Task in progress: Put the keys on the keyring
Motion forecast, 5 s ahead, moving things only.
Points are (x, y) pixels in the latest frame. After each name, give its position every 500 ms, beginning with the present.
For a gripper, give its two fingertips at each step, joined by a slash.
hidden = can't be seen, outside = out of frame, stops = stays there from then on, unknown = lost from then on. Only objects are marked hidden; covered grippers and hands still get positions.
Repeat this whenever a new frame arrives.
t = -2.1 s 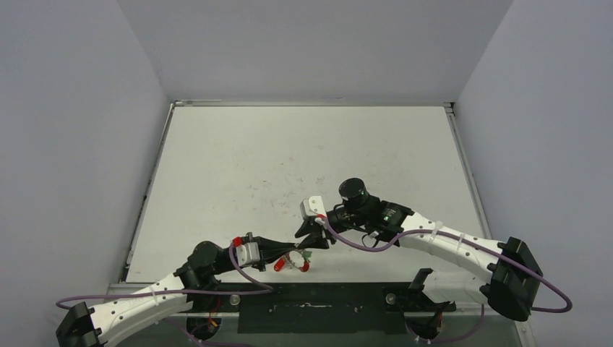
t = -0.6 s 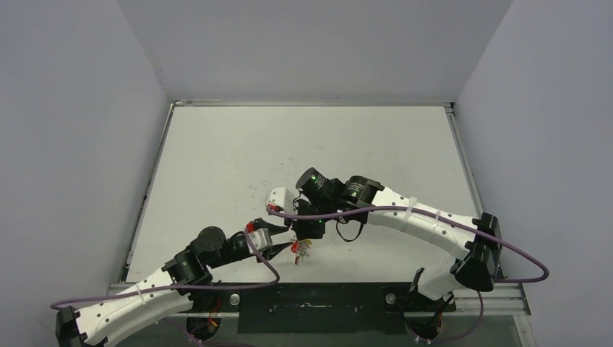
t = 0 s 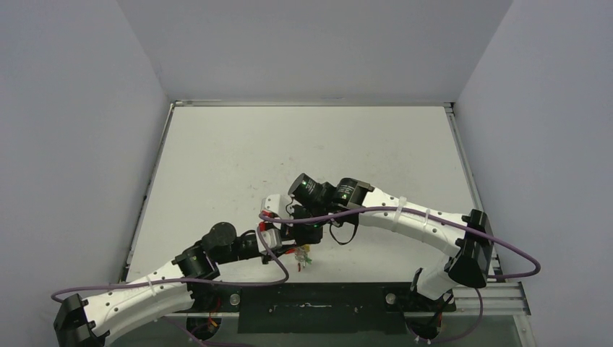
robot's left gripper: (297, 237)/(298, 244) (299, 240)/(300, 242) (295, 239)/(296, 241) (295, 237)/(295, 240) (294, 237)/(295, 241) (288, 226)/(293, 238) (295, 236)/(296, 244) (298, 237)/(299, 244) (300, 239)/(300, 241) (296, 240)/(297, 242) (295, 237)/(295, 240)
robot's right gripper: (298, 244)/(298, 242) (299, 245)/(299, 240) (305, 240)/(305, 225) (296, 239)/(296, 232) (296, 239)/(296, 237) (299, 239)/(299, 237) (299, 243)/(299, 241) (299, 243)/(299, 241) (300, 244)/(300, 241) (304, 236)/(305, 220) (300, 243)/(299, 232)

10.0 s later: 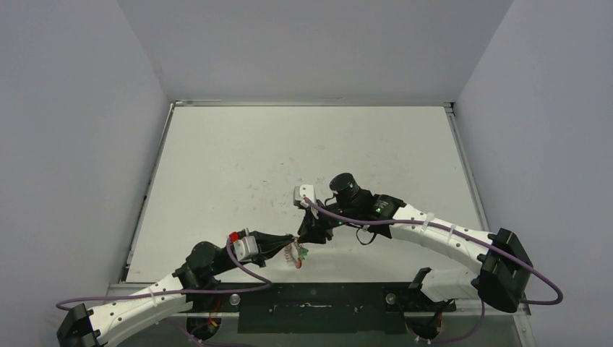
large metal keyring with red grip: (294, 254) (289, 250) (269, 244) (279, 249) (286, 251) (287, 249) (290, 247) (291, 246) (291, 245) (292, 242) (293, 238)
key with red tag: (289, 249) hidden hidden hidden hidden hidden hidden hidden (285, 216) (291, 214) (297, 210)
key with green tag: (303, 252) (298, 250) (278, 243) (292, 253) (295, 255) (294, 255) (296, 254) (294, 255) (288, 256) (285, 252) (282, 247)
key with yellow tag: hidden hidden hidden hidden (307, 239) (308, 239) (309, 239) hidden (312, 258) stops
robot's left gripper: (293, 236)/(293, 238) (288, 235)/(289, 237) (266, 226)/(267, 228) (296, 235)/(297, 238) (289, 207)/(307, 231) (250, 238)/(276, 234) (268, 248)/(281, 244) (279, 223)/(285, 221) (269, 232)/(281, 230) (275, 244)/(279, 242) (278, 226)/(281, 225)
robot's right gripper: (298, 241)/(298, 233) (310, 240)/(320, 211) (315, 228)/(335, 208) (335, 208)/(363, 199) (327, 218)/(354, 208) (304, 226)/(322, 217) (309, 239)/(311, 237) (308, 257)/(314, 255) (313, 243)/(326, 239) (311, 247)/(316, 246) (301, 242)/(309, 239)

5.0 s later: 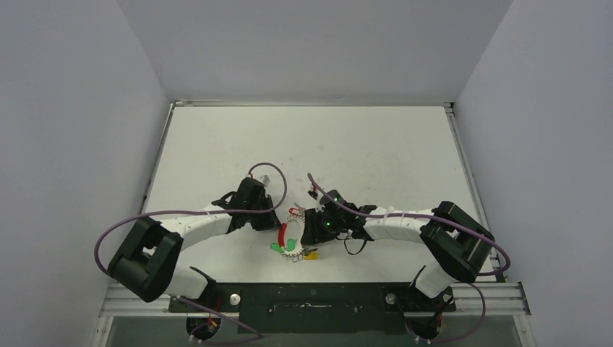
key with yellow tag: (310, 255) (310, 255) (306, 256) (300, 261) (295, 264) (295, 264) (295, 264) (295, 264) (294, 266) hidden hidden
robot's left gripper: (278, 226)/(280, 226) (266, 237)/(277, 234) (269, 244)/(278, 241) (271, 245)/(279, 242) (271, 245)/(279, 242) (263, 244)/(273, 242) (266, 240)/(274, 240) stops
robot's right gripper: (302, 242)/(309, 240) (304, 246)/(310, 244) (292, 232)/(299, 230) (308, 248)/(315, 246) (292, 257)/(300, 254) (303, 231)/(310, 222) (308, 247)/(309, 233) (305, 260)/(305, 250) (306, 258)/(307, 251) (305, 256)/(305, 252) (299, 253)/(299, 249)

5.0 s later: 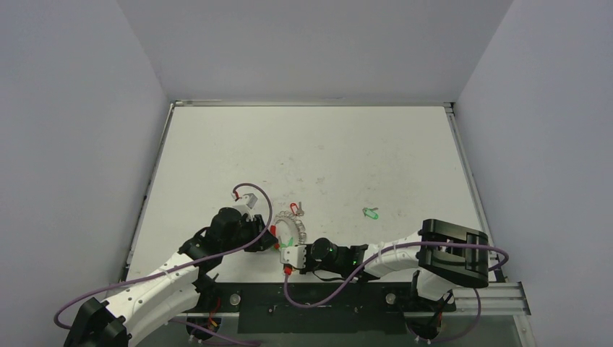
key with green tag: (286, 244) (286, 244) (286, 244) (284, 243) (278, 246) (276, 245) (273, 245) (273, 244) (273, 244) (275, 244) (283, 240)
robot's left gripper: (270, 240)/(276, 240) (270, 240)/(276, 240) (269, 240)/(276, 241) (269, 241)/(276, 241) (269, 240)/(275, 240) (269, 237)/(275, 239) (268, 228)/(275, 231) (267, 226)/(274, 230) (266, 226)/(274, 229) (266, 235)/(274, 237) (274, 237)/(280, 238)
robot's right gripper: (299, 253)/(299, 249) (302, 251)/(302, 247) (302, 249)/(302, 244) (298, 247)/(298, 244) (300, 243)/(300, 241) (293, 249)/(293, 246) (301, 249)/(301, 243) (304, 243)/(304, 236) (300, 243)/(300, 236) (299, 241)/(308, 217) (320, 208)/(347, 197)

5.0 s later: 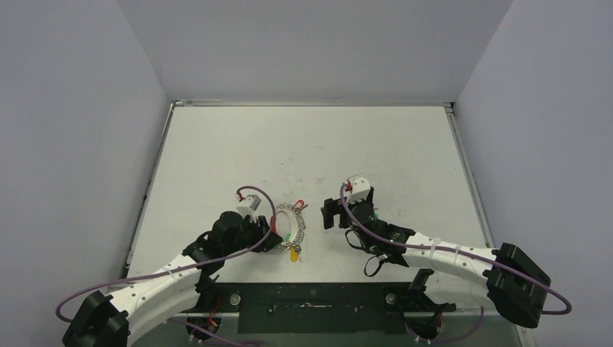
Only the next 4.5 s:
key with red tag: (300, 205) (296, 207) (284, 206) stops
key with green tag: (284, 240) hidden hidden (280, 253) (280, 253) (281, 252) (285, 249) stops
key with yellow tag: (295, 255) (295, 255) (300, 251) (301, 251) (302, 252) hidden hidden (306, 224) hidden hidden
robot's left gripper: (275, 237)/(281, 238) (282, 241)/(289, 243) (292, 240)/(298, 243) (273, 227)/(289, 229) (260, 238)/(275, 235) (265, 237)/(276, 235) (266, 238)/(275, 236) (267, 235)/(276, 233) (276, 222)/(284, 220) (280, 225)/(285, 224)
robot's right gripper: (322, 209)/(349, 200) (298, 223)/(319, 218) (281, 216)/(287, 215) (291, 215)/(305, 209) (292, 247)/(297, 243) (294, 259)/(296, 258) (320, 225)/(325, 223) (308, 232)/(314, 228) (305, 243)/(307, 242) (308, 233)/(310, 232)

